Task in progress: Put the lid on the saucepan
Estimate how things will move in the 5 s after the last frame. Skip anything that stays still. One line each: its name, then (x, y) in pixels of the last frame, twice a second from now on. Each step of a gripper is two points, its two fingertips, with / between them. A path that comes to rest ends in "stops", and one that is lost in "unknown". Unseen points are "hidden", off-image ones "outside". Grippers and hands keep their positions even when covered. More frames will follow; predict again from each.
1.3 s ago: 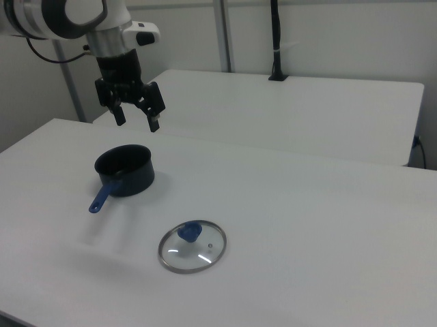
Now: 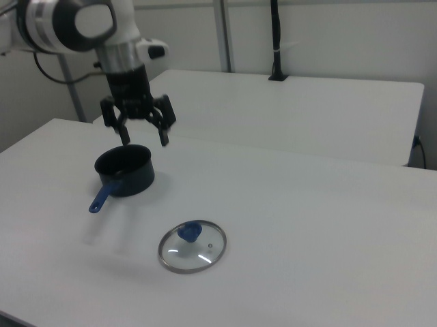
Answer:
glass lid with blue knob: (193, 246) (193, 246) (193, 246) (193, 246) (190, 247) (162, 203) (131, 154) (126, 149) (125, 153) stops
gripper: (165, 143)/(130, 143) (191, 200)/(162, 195) (201, 227)/(174, 219) (205, 239)/(181, 229) (199, 240)/(184, 234) (187, 194)/(171, 189) (138, 142)/(127, 136) (123, 146)/(116, 138) (129, 151)/(121, 144) (128, 149)/(116, 138) (135, 117)/(125, 104)

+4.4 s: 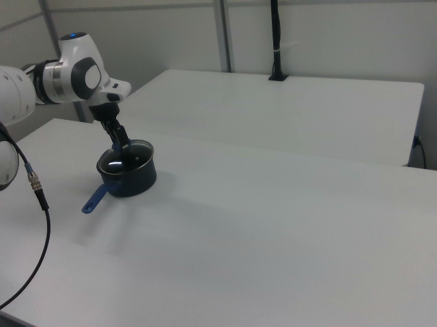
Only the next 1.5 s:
gripper: (127, 153)/(118, 143) (133, 126)/(123, 113) (121, 126)/(105, 118) (143, 128)/(115, 118)

